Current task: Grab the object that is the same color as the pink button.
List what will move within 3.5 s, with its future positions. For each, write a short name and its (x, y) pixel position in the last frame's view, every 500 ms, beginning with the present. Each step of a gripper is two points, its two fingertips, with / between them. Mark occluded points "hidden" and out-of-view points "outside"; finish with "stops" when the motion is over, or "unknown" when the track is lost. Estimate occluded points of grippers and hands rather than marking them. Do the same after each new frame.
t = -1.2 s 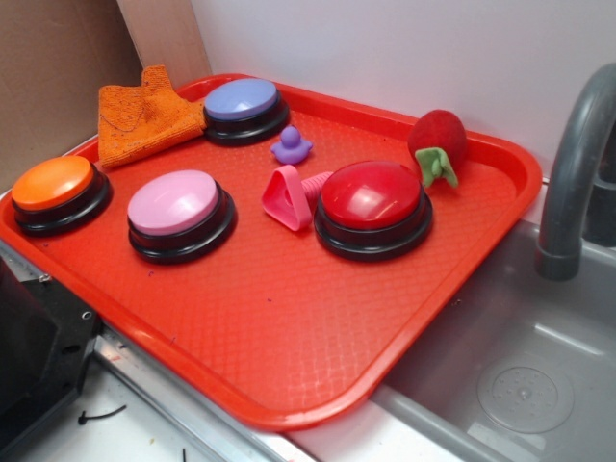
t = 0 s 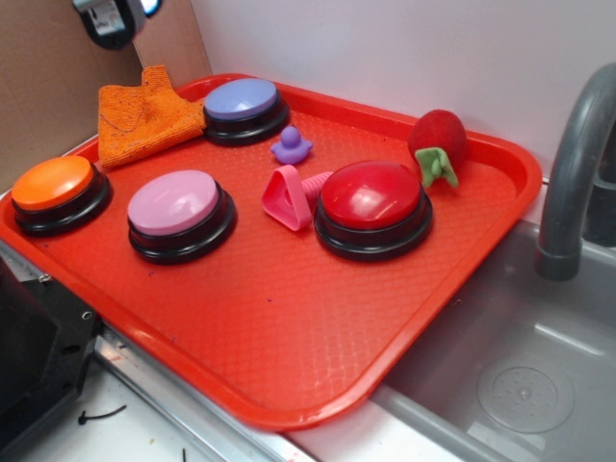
pink toy screw with triangular head: (295, 195) (295, 195) (295, 195) (295, 195) (294, 201) (295, 213) (300, 211) (294, 189)
red button with black base: (373, 210) (373, 210) (373, 210) (373, 210) (376, 211) (381, 214) (386, 214) (389, 213)
robot's right gripper: (159, 17)/(144, 39) (237, 71)/(197, 101) (280, 133)/(233, 158) (308, 160)/(263, 189) (316, 178)/(268, 207) (314, 205)/(274, 227) (304, 214)/(283, 226) (300, 202)/(282, 215)

